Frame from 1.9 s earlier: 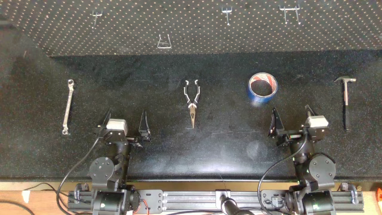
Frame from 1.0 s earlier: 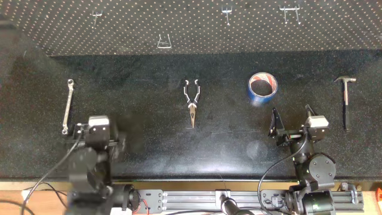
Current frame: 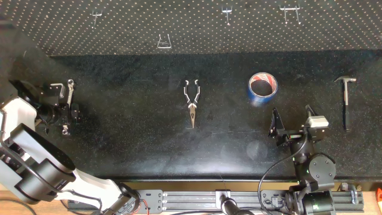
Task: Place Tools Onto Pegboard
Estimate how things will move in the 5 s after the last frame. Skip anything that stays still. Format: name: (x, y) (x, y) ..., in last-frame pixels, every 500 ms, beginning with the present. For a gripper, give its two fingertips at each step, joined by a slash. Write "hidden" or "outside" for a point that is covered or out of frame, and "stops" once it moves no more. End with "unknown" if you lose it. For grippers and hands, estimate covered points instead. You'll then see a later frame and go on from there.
silver wrench: (68, 107) (68, 107) (82, 76) (89, 68) (95, 59) (96, 58) (98, 55) (107, 37) (109, 33) stops
left gripper: (57, 113)/(79, 113) (65, 112)/(70, 112) (81, 87)/(87, 87) (88, 79)/(93, 79) (94, 71)/(99, 71) (95, 71)/(101, 71) (98, 68)/(103, 67) (90, 64)/(114, 63) (134, 84)/(161, 84) (173, 96)/(199, 97) (180, 92)/(207, 92)

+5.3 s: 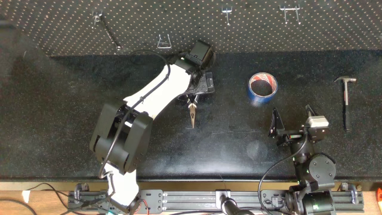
needle-nose pliers: (192, 102) (192, 102) (184, 95) hidden hidden hidden hidden hidden (162, 42) stops
left gripper: (181, 94)/(207, 91) (184, 94)/(201, 92) (176, 88)/(191, 86) (161, 60)/(177, 59) (155, 37)/(171, 38) (156, 39)/(176, 40) (142, 54)/(171, 55) (120, 85)/(153, 86) (109, 105)/(143, 105) (111, 106)/(145, 108) (114, 107)/(147, 110)
right gripper: (274, 107)/(307, 105) (274, 107)/(307, 105) (274, 107)/(307, 105) (274, 107)/(307, 105) (274, 107)/(307, 105) (274, 107)/(307, 105) (274, 107)/(307, 105) (274, 107)/(307, 105) (273, 104)/(306, 102) (272, 95)/(303, 93) (270, 87)/(300, 84)

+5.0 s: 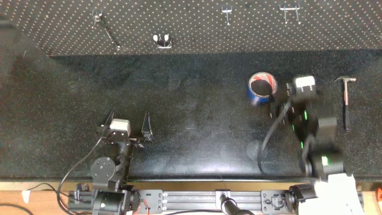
blue tape roll: (262, 88) (262, 88) (255, 72) (247, 52) (232, 25) (226, 20) stops
right gripper: (270, 87)/(300, 84) (245, 88)/(269, 85) (235, 74)/(250, 71) (228, 56)/(234, 54) (214, 32)/(219, 30) (209, 27)/(215, 24) (202, 35)/(218, 28) (248, 68)/(272, 62) (293, 93)/(318, 90) (315, 102)/(338, 100) (334, 109)/(353, 107)

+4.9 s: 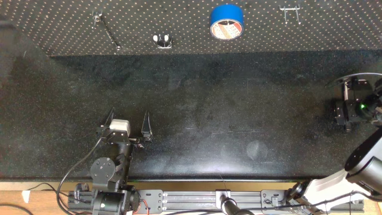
small claw hammer: (346, 101) (346, 101) (339, 89) (304, 35) (298, 31) (294, 27) (290, 25) stops
right gripper: (332, 109)/(354, 107) (341, 107)/(350, 106) (336, 97)/(342, 97) (301, 51)/(306, 51) (295, 47)/(300, 47) (288, 46)/(299, 46) (280, 45)/(300, 45) (276, 72)/(304, 67) (274, 98)/(309, 90) (279, 98)/(316, 95) (284, 105)/(319, 105)

